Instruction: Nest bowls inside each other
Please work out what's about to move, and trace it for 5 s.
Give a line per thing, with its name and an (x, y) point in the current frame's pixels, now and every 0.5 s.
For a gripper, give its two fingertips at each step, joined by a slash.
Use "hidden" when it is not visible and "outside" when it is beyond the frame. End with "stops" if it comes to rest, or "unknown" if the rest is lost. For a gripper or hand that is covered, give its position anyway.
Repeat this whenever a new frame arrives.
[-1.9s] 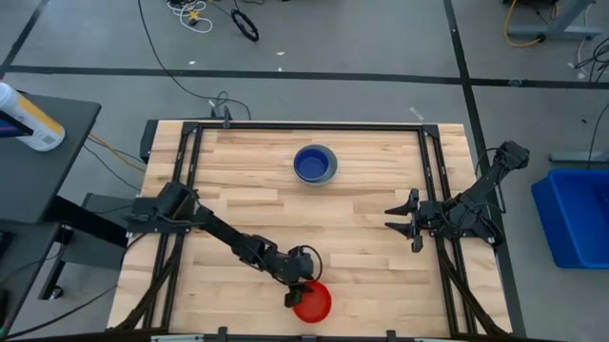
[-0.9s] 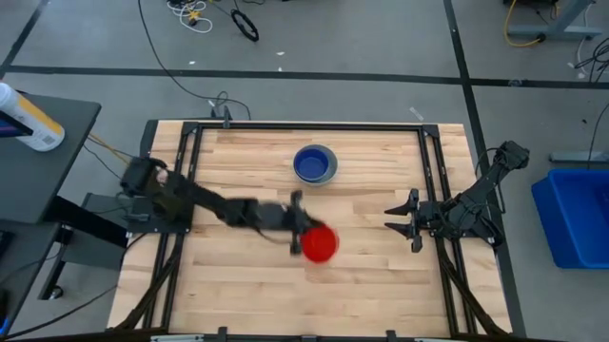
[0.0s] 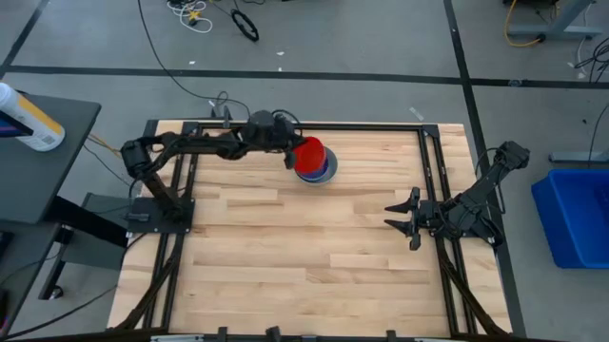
robot's left gripper: (308, 141)/(308, 142) (312, 144)/(312, 144) (308, 148)/(308, 148) (308, 150)/(308, 150) (308, 144)/(311, 151) (301, 135)/(306, 144) (310, 146)/(313, 155) (301, 161)/(300, 173) (259, 205)/(256, 217) (247, 222)/(242, 234) (246, 224)/(242, 235)
robot's right gripper: (384, 220)/(385, 209) (384, 220)/(385, 208) (384, 220)/(385, 208) (384, 221)/(385, 208) (384, 220)/(385, 208) (384, 221)/(385, 208) (384, 220)/(385, 208) (386, 219)/(386, 208) (388, 226)/(388, 214) (398, 249)/(393, 235) (405, 234)/(400, 218)

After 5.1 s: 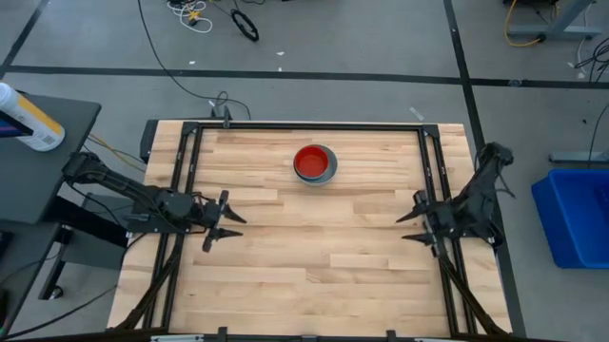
robot's left gripper: (246, 222)/(243, 234) (248, 208)/(247, 220) (246, 194)/(248, 205) (240, 204)/(239, 216) (235, 210)/(232, 221) (234, 212)/(232, 224) (234, 209)/(232, 221) stops
robot's right gripper: (402, 237)/(397, 222) (421, 271)/(408, 257) (421, 272)/(407, 257) (422, 273)/(407, 257) (426, 276)/(411, 263) (395, 251)/(388, 236) (380, 211)/(379, 198) (386, 216)/(382, 203) (381, 197)/(382, 183) (381, 202)/(381, 187) (381, 203)/(381, 186)

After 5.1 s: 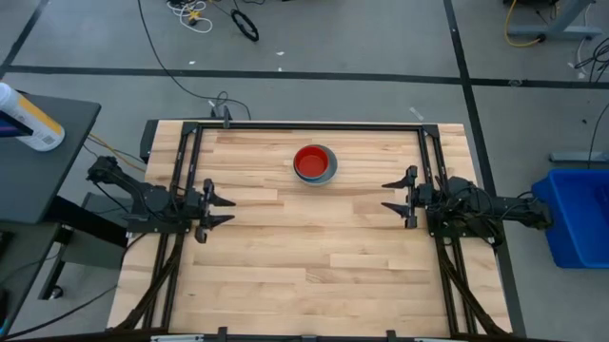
robot's left gripper: (236, 205)/(235, 216) (243, 218)/(241, 228) (237, 202)/(236, 213) (237, 210)/(234, 221) (240, 202)/(237, 213) (240, 194)/(239, 205) stops

